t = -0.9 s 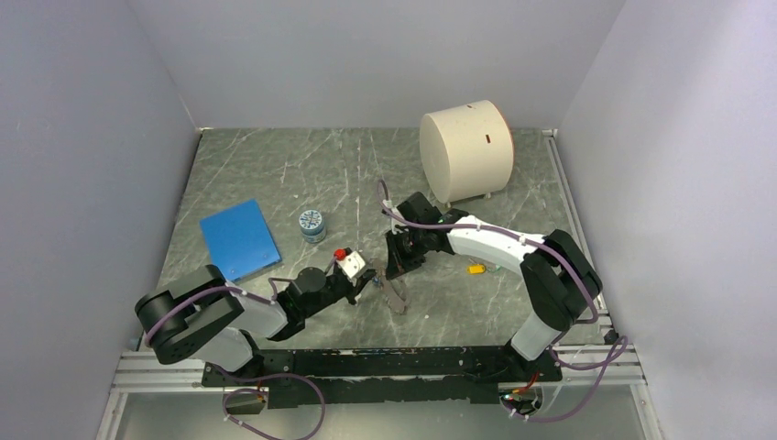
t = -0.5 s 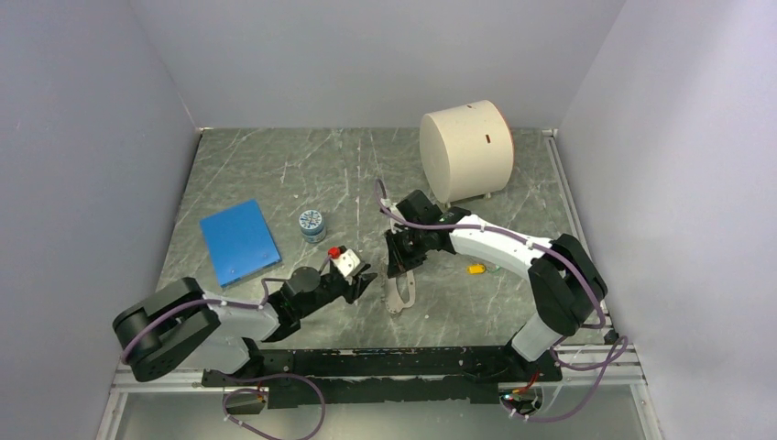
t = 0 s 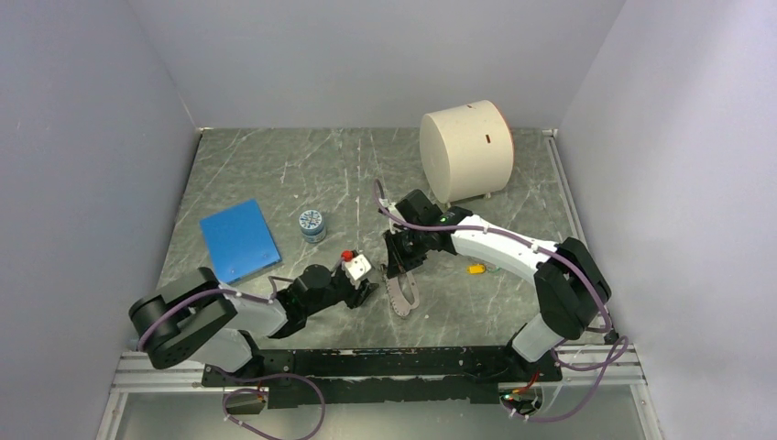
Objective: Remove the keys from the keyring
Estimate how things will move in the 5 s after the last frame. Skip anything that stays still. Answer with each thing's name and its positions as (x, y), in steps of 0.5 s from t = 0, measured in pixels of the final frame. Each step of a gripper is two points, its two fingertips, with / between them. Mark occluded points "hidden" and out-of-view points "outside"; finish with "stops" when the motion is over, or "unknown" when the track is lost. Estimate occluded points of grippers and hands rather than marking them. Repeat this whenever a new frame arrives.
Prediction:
robot's left gripper: (371, 274)/(379, 284) (381, 272)/(386, 279) (386, 275)/(386, 275) (387, 273)/(387, 273) (386, 276)/(386, 276) (385, 276)/(386, 277) (380, 270)/(386, 280) (384, 271)/(390, 281) (391, 278)/(391, 278) (391, 278)/(391, 278) (386, 274)/(386, 274)
robot's right gripper: (390, 275)/(390, 275) (389, 276)/(389, 276) (392, 275)/(392, 275) (402, 273)/(402, 273) (397, 280)/(397, 280) (395, 280)/(395, 280) (398, 278)/(398, 278) (396, 278)/(396, 278) (397, 278)/(397, 278) (413, 273)/(413, 273) (426, 274)/(426, 274)

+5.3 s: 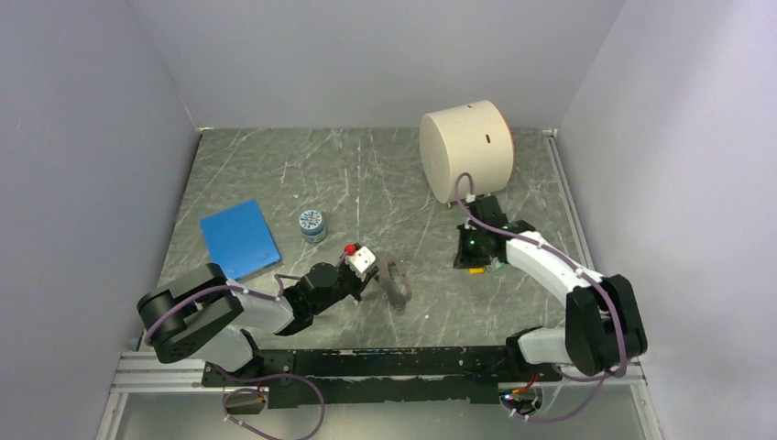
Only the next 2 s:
flat metal keyring plate: (393, 282) (380, 280) stops
robot's left gripper: (378, 268)/(378, 268) (367, 267)/(367, 267) (356, 258)/(362, 262) (308, 236)/(339, 237) (215, 250)/(247, 242)
robot's right gripper: (457, 265)/(457, 265) (477, 255)/(489, 259) (479, 227)/(510, 240) (520, 218)/(556, 232) (552, 239)/(591, 255)

